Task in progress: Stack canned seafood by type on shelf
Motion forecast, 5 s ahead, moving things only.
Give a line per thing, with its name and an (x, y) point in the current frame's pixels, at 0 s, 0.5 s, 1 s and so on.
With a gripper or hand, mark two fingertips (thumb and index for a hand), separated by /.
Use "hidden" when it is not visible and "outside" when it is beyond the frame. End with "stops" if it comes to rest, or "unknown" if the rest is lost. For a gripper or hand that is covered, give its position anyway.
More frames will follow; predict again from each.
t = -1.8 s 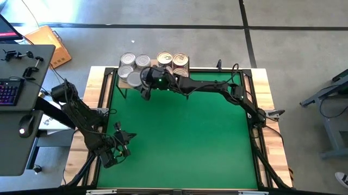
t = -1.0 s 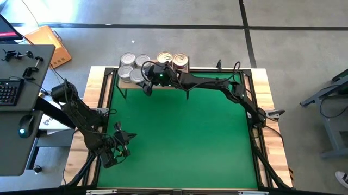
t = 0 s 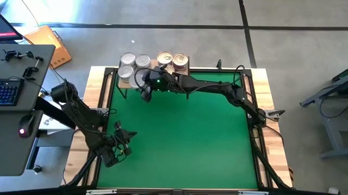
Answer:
silver can: (137, 81) (141, 74) (133, 83) (141, 95) (150, 108) (154, 116) (151, 114) (147, 102) (146, 83) (143, 77) (142, 76)
robot's left gripper: (137, 133)/(137, 133) (137, 133)/(137, 133) (138, 131)/(138, 131) (139, 135)/(139, 135) (147, 128)/(148, 134) (155, 120)/(154, 125) (154, 123)/(154, 126) (145, 102)/(146, 105) (146, 82)/(146, 85) (145, 76)/(146, 80) (142, 74)/(143, 82)
robot's right gripper: (138, 88)/(143, 77) (139, 81)/(146, 71) (134, 88)/(139, 75) (154, 121)/(155, 107) (156, 124)/(159, 111) (155, 123)/(157, 111) (156, 125)/(158, 112) (166, 131)/(170, 117) (168, 137)/(173, 122) stops

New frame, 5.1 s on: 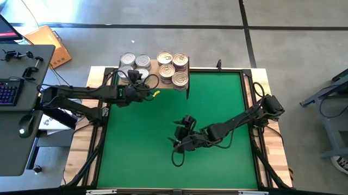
gold pull-tab can: (180, 80) (180, 80) (180, 80) (180, 79) (180, 77) (181, 75) stops
robot's left gripper: (142, 73)/(143, 82) (139, 71)/(142, 81) (145, 84)/(149, 94) (148, 98)/(152, 108) (149, 99)/(152, 109) (149, 99)/(152, 109) (149, 100)/(152, 110) (148, 108)/(152, 118) (151, 110)/(153, 120) (143, 105)/(144, 111) (140, 109)/(140, 109)
robot's right gripper: (168, 137)/(173, 123) (168, 137)/(173, 123) (181, 128)/(185, 113) (175, 103)/(176, 99) (178, 91)/(178, 90) (180, 86)/(180, 86) (182, 84)/(182, 84) (193, 104)/(193, 104) (210, 114)/(210, 114) (217, 120)/(217, 120) (218, 121)/(218, 121)

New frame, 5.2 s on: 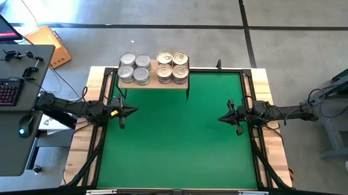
human hand: outside outside outside outside outside outside outside (24, 135)/(14, 123) (27, 132)/(19, 120) stops

